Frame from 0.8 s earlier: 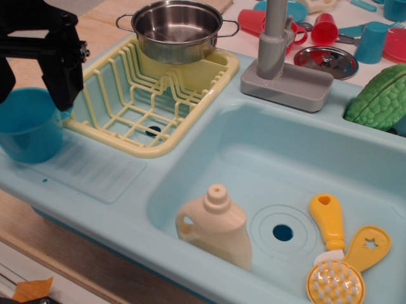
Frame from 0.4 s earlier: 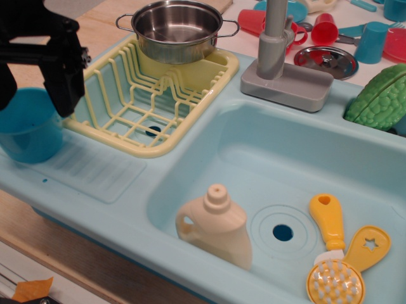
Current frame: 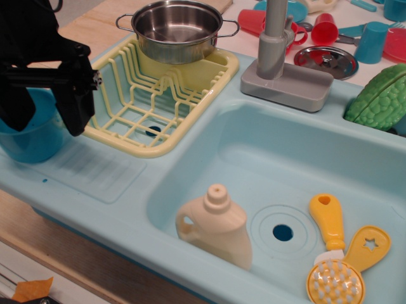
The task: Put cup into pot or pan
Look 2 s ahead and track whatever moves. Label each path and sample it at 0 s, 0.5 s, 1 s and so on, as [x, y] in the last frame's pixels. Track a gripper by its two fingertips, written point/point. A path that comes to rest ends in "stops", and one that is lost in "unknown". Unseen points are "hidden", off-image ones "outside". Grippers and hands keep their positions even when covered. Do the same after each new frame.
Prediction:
blue plastic cup: [29, 124] [34, 120] [39, 117] [102, 35] [156, 1]
black robot gripper: [21, 130]/[77, 135] [36, 124]/[73, 129] [51, 118]/[69, 123] [114, 38]/[130, 47] outside

